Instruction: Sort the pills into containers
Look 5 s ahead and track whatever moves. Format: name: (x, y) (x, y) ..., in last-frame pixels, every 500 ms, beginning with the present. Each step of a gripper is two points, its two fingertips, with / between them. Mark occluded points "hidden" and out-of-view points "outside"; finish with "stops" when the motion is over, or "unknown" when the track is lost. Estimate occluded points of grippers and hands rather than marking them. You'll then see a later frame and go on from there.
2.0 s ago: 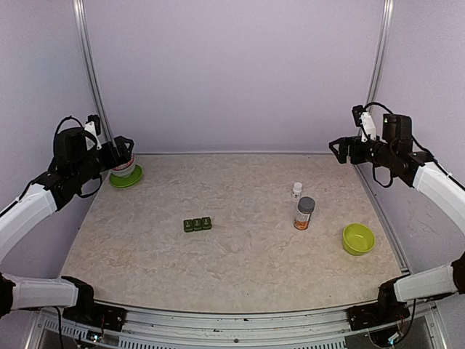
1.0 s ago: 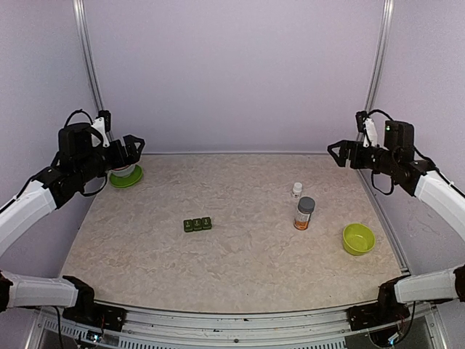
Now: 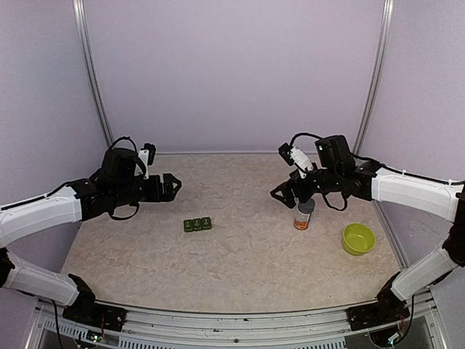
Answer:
robot's left gripper: (154, 185)/(180, 184) (158, 199)/(183, 198) (161, 210)/(184, 208) (162, 212)/(185, 209) (165, 216)/(187, 212) (160, 221)/(182, 216) (151, 223)/(172, 215) (151, 222)/(172, 214) (151, 224)/(171, 216) stops
robot's right gripper: (271, 194)/(290, 177) (241, 220)/(254, 195) (220, 216)/(230, 192) (213, 219)/(223, 198) (210, 227)/(218, 205) (204, 234)/(208, 208) (196, 237)/(195, 210) (198, 234)/(196, 213) (196, 233)/(194, 216) (194, 227)/(193, 220) (200, 227)/(200, 221)

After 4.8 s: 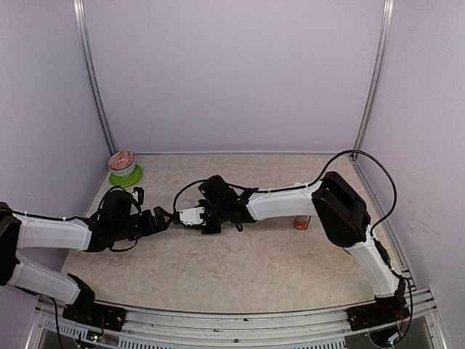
green three-compartment pill organizer: (198, 222) (206, 220) (211, 213) (211, 210) (210, 208) (210, 207) hidden hidden hidden hidden hidden
robot's left gripper: (151, 225)/(172, 217) (163, 222)/(179, 210) (180, 221)/(191, 206) (189, 215)/(195, 201) (196, 214)/(199, 203) (199, 211)/(200, 204) stops
robot's right gripper: (194, 226)/(194, 220) (207, 229)/(207, 223) (207, 218)/(207, 212) (205, 216)/(206, 211) (204, 216)/(204, 211) (203, 215)/(204, 209) (202, 223)/(205, 203) (204, 221)/(209, 191) (206, 221)/(209, 194) (205, 227)/(207, 201) (203, 223)/(205, 201)

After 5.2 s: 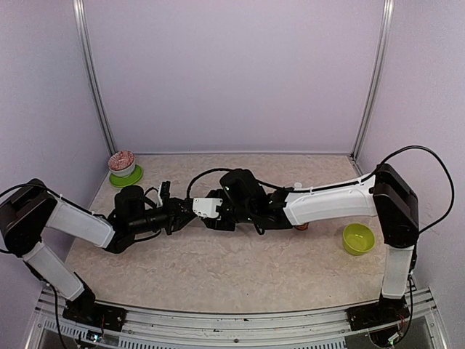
robot's right gripper: (203, 220)/(205, 202) (203, 216)/(204, 203) (204, 226)/(205, 206) (203, 220)/(204, 200) (204, 222)/(205, 204) (203, 223)/(204, 205) (204, 220)/(205, 207) (204, 220)/(205, 206) (204, 222)/(205, 208) (209, 229)/(210, 205) (207, 227)/(208, 207)

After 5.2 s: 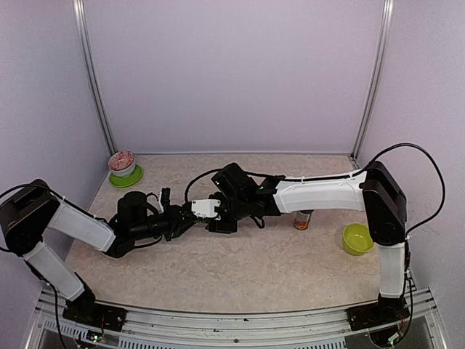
robot's right gripper: (207, 229)/(208, 210) (207, 226)/(207, 213) (208, 225)/(208, 213) (205, 226)/(206, 205) (208, 220)/(211, 198) (207, 227)/(208, 203) (207, 227)/(207, 208) (209, 230)/(209, 212) (209, 228)/(209, 215) (208, 233)/(208, 211) (211, 224)/(212, 204)

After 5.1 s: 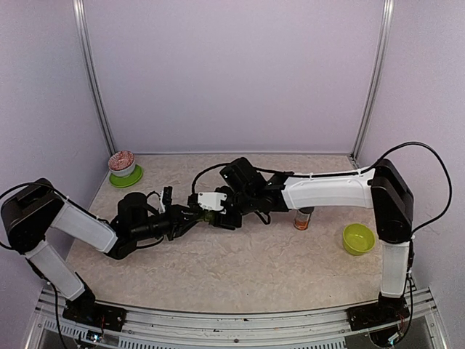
green three-compartment pill organizer: (208, 216) (208, 217) (210, 221) (211, 224) (211, 225) (211, 227) (212, 226) (213, 227) (215, 226) (219, 222) (225, 220)
robot's left gripper: (199, 218)/(201, 214) (200, 219)/(201, 215) (200, 224)/(202, 220) (200, 226)/(203, 222) (201, 227)/(203, 222) (201, 228)/(204, 224) (202, 228)/(204, 224) (204, 229)/(206, 225) (205, 229)/(207, 225) (209, 224)/(211, 220) (219, 221)/(221, 217)
robot's right gripper: (212, 223)/(213, 203) (217, 223)/(219, 201) (219, 206)/(224, 183) (217, 212)/(221, 187) (219, 227)/(221, 202) (219, 218)/(224, 193) (222, 212)/(228, 187) (222, 217)/(228, 193) (223, 218)/(228, 193) (228, 187)/(239, 163) (236, 150)/(252, 132)

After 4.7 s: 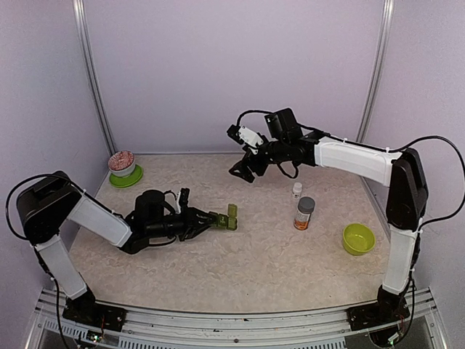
green three-compartment pill organizer: (222, 220) (224, 220) (220, 220) (217, 219) (213, 219) stops
robot's left gripper: (213, 222)/(215, 219) (219, 220)/(222, 216) (214, 220)/(217, 217) (210, 221)/(215, 216) (202, 221)/(210, 213) (196, 219)/(208, 209) (189, 210)/(203, 200) (180, 206)/(199, 197) (176, 212)/(196, 203) (176, 214)/(197, 207) (175, 215)/(197, 208)
robot's right gripper: (231, 172)/(245, 150) (240, 145)/(255, 129) (251, 169)/(267, 153) (265, 168)/(284, 154) (271, 177)/(291, 163) (279, 183)/(303, 172) (289, 189)/(315, 180) (295, 172)/(320, 167) (290, 178)/(313, 174) (289, 182)/(306, 179) (292, 192)/(304, 189)

